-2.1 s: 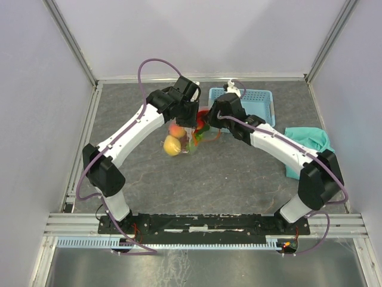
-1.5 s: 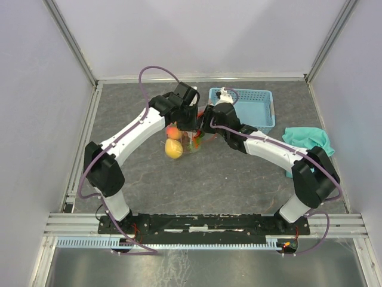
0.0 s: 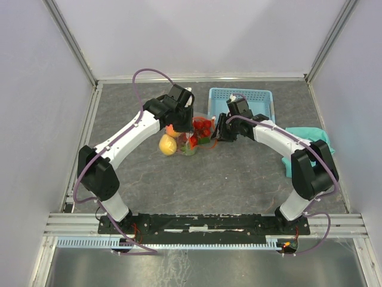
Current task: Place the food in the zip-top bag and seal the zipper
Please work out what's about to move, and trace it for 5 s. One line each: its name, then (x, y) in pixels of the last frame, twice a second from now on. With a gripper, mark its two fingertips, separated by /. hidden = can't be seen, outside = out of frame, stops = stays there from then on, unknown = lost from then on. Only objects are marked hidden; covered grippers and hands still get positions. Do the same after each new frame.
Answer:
clear zip-top bag with fruit: (190, 135) (189, 135) (193, 132) (197, 130) (200, 132) (199, 133) (199, 132) (197, 132) (186, 133) stops
bunch of red fruit: (201, 130) (201, 130) (201, 127) (201, 124) (199, 127) (198, 129) (198, 131) (196, 130) (189, 126) stops
robot's left gripper: (193, 131)/(193, 131) (192, 131)/(192, 131) (189, 125)/(189, 125) (183, 126)/(183, 126) (181, 133)/(183, 133) (176, 121)/(185, 120) (191, 116)/(191, 116) (182, 114)/(182, 114) (178, 113)/(178, 113) (177, 114)/(177, 114) (172, 112)/(173, 111)
robot's right gripper: (212, 138)/(217, 140) (212, 140)/(212, 140) (214, 119)/(214, 119) (218, 121)/(218, 121) (213, 118)/(213, 118) (210, 120)/(210, 120) (207, 119)/(207, 119) (194, 118)/(206, 114) (196, 136)/(212, 130) (198, 144)/(210, 139) (203, 135)/(203, 135)

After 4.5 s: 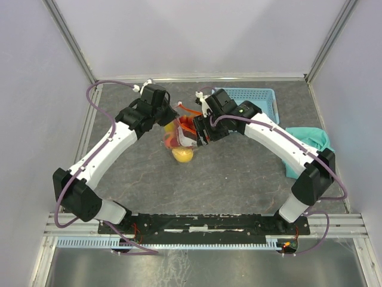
clear zip-top bag with fruit: (183, 133) (183, 132) (195, 137) (203, 139) (205, 139) (205, 140) (202, 140) (198, 142) (196, 144) stops
bunch of red fruit: (187, 125) (187, 124) (192, 129) (200, 133) (202, 134) (203, 135) (203, 138) (199, 141) (197, 144) stops
robot's left gripper: (177, 114)/(177, 114) (174, 113)/(174, 112) (151, 107)/(162, 102) (154, 122)/(165, 122) (167, 129)/(174, 138) (178, 131)/(178, 132) (174, 127)/(174, 127) (173, 132)/(173, 132) (172, 132)/(172, 132) (172, 133)/(172, 133) (174, 135)/(174, 135)
robot's right gripper: (198, 144)/(211, 139) (203, 137)/(203, 137) (216, 127)/(216, 127) (224, 125)/(224, 125) (225, 127)/(225, 127) (226, 127)/(226, 127) (238, 126)/(238, 126) (229, 136)/(232, 129) (200, 135)/(203, 117) (188, 132)/(189, 114) (182, 133)/(180, 117)

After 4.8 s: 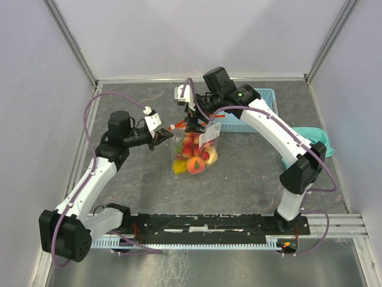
clear zip-top bag with fruit: (195, 145) (196, 147) (199, 148) (200, 149) (199, 147) (199, 147) (200, 147) (201, 150) stops
bunch of red fruit: (196, 145) (196, 147) (198, 148) (201, 148) (201, 147) (201, 146) (201, 147) stops
robot's left gripper: (173, 134)/(173, 134) (174, 136)/(174, 136) (173, 132)/(176, 139) (181, 128)/(184, 137) (184, 131)/(186, 137) (186, 129)/(187, 133) (189, 131)/(189, 131) (188, 135)/(188, 135) stops
robot's right gripper: (185, 131)/(185, 112) (182, 136)/(181, 127) (187, 135)/(187, 135) (190, 133)/(190, 133) (191, 129)/(191, 129) (191, 128)/(191, 128) (192, 132)/(193, 129) (190, 134)/(191, 120) (185, 136)/(183, 126) (185, 136)/(184, 133) (188, 133)/(188, 133)

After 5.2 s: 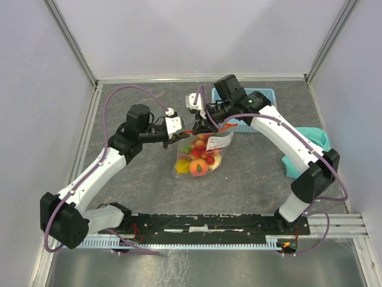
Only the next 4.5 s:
clear zip-top bag with fruit: (202, 151) (205, 150) (204, 149) (196, 146) (193, 146) (197, 142) (200, 138) (202, 135) stops
bunch of red fruit: (202, 149) (203, 149) (203, 148) (197, 146) (194, 146) (198, 141) (202, 136) (205, 132) stops
robot's left gripper: (189, 135)/(189, 135) (186, 131)/(186, 131) (179, 129)/(179, 129) (170, 127)/(170, 127) (167, 127)/(167, 127) (170, 128)/(170, 128) (156, 121)/(168, 126) (120, 124)/(140, 120) (112, 139)/(133, 132) (115, 142)/(135, 136)
robot's right gripper: (193, 131)/(193, 131) (203, 130)/(203, 130) (212, 133)/(212, 133) (221, 132)/(221, 132) (230, 135)/(230, 135) (231, 138)/(231, 138) (227, 139)/(240, 128) (256, 129)/(280, 122) (276, 138)/(300, 139) (275, 138)/(300, 140)

